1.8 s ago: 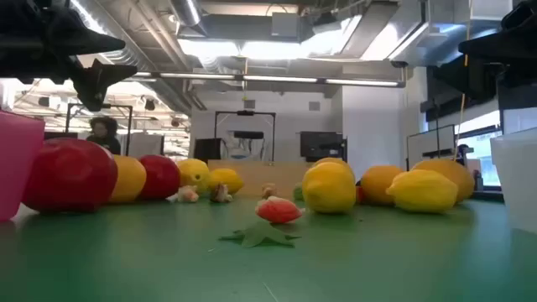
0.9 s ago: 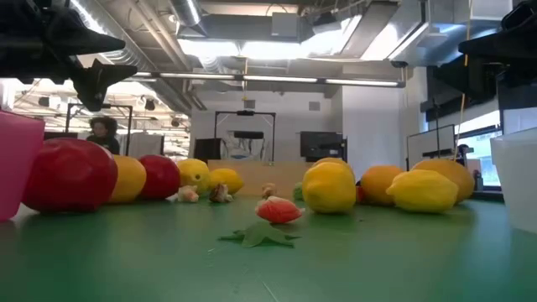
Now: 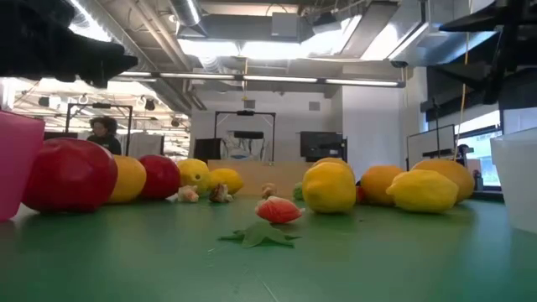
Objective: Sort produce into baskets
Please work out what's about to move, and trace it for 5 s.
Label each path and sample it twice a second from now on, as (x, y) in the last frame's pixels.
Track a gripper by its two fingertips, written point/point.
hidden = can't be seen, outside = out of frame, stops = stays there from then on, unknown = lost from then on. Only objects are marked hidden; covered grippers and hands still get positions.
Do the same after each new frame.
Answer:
robot's left gripper: (138, 63)/(125, 52) (141, 72)/(135, 45) (141, 73)/(137, 45) (143, 65)/(139, 38) (148, 12)/outside (165, 61)/(178, 53) (136, 97)/(149, 94) (138, 128)/(149, 127) (129, 141)/(139, 142) (132, 147)/(143, 147) (122, 172)/(135, 175)
robot's right gripper: (443, 29)/(438, 68) (441, 36)/(440, 73) (441, 36)/(439, 73) (441, 37)/(439, 75) (441, 34)/(438, 73) (441, 35)/(438, 74) (440, 37)/(439, 76) (440, 39)/(439, 76) (439, 40)/(439, 78) (438, 46)/(440, 81) (438, 46)/(440, 82)

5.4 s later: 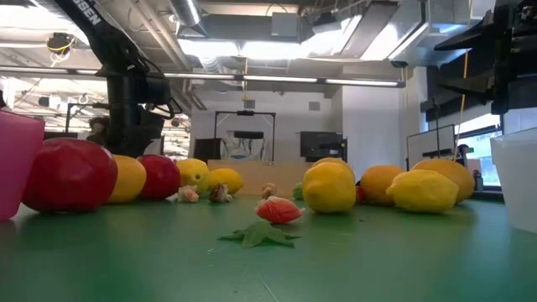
red pomegranate: hidden hidden (133, 135) (79, 79) (25, 23) hidden hidden hidden hidden hidden hidden
robot's left gripper: (124, 174)/(136, 176) (123, 171)/(134, 172) (127, 131)/(141, 124) (107, 74)/(115, 46) (22, 24)/outside outside outside outside outside outside outside

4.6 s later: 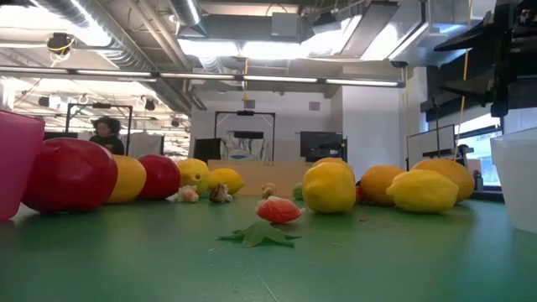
red pomegranate: (155, 177) (155, 177) (155, 177) (155, 177) (155, 177) (159, 176) (168, 169) (176, 149) hidden hidden hidden
robot's left gripper: outside (37, 38)/outside (131, 89)/(145, 68) (157, 131)/(155, 129) (164, 148)/(158, 143) (160, 176)/(154, 173) (173, 193)/(167, 189) (179, 165)/(177, 155) (157, 77)/(151, 40) outside outside

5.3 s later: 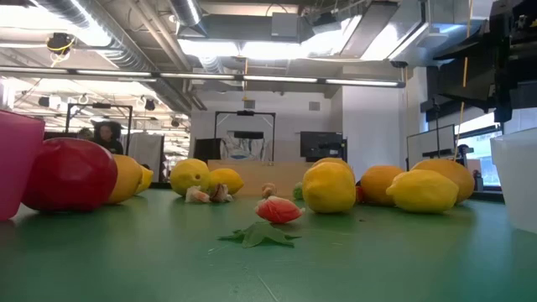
red pomegranate: (69, 175) (69, 175) (69, 175) (69, 175) (69, 175) (69, 175) (69, 175) (69, 175) (73, 175) (83, 175) (113, 158)
robot's left gripper: outside outside outside outside (89, 77)/(87, 28) (107, 133)/(105, 112) (112, 112)/(161, 99) (61, 110)/(118, 110) (63, 164)/(113, 180) (70, 176)/(121, 189) (76, 182)/(123, 192)

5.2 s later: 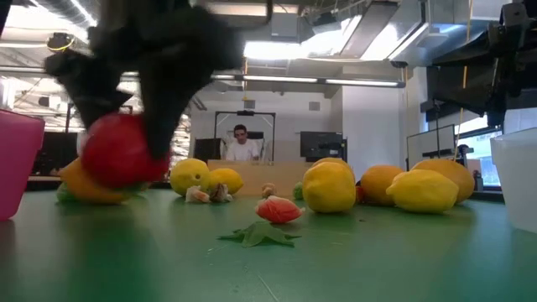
robot's left gripper: (112, 160)/(160, 160) (113, 41)/outside outside outside outside outside outside (223, 43)/(253, 2) (285, 81)/(314, 62) (303, 127)/(334, 114) (298, 142)/(332, 140)
robot's right gripper: (435, 65)/(435, 98) (435, 65)/(435, 97) (436, 64)/(434, 97) (437, 63)/(434, 97) (437, 63)/(434, 97) (439, 60)/(433, 96) (439, 60)/(433, 96) (446, 39)/(434, 79) (435, 35)/(428, 66) (436, 55)/(434, 85) (436, 54)/(434, 87)

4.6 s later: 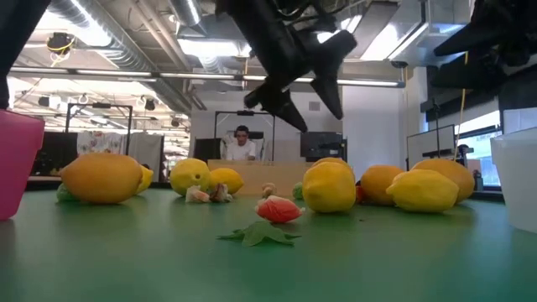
orange-yellow lemon: (331, 180) (331, 180) (331, 180) (335, 180) (339, 180) (337, 164) (315, 122) (262, 131) (242, 152) (237, 159) hidden
robot's left gripper: (308, 130)/(341, 118) (299, 144)/(334, 140) (307, 151)/(347, 140) (316, 183)/(358, 174) (319, 188)/(358, 180) (320, 171)/(358, 160) (302, 118)/(331, 108) (243, 132)/(267, 132) (234, 152)/(257, 152) (226, 159)/(249, 159) (224, 158)/(251, 158)
robot's right gripper: (436, 55)/(434, 86) (436, 54)/(434, 87) (436, 57)/(435, 88) (439, 64)/(437, 93) (440, 69)/(439, 96) (441, 70)/(439, 97) stops

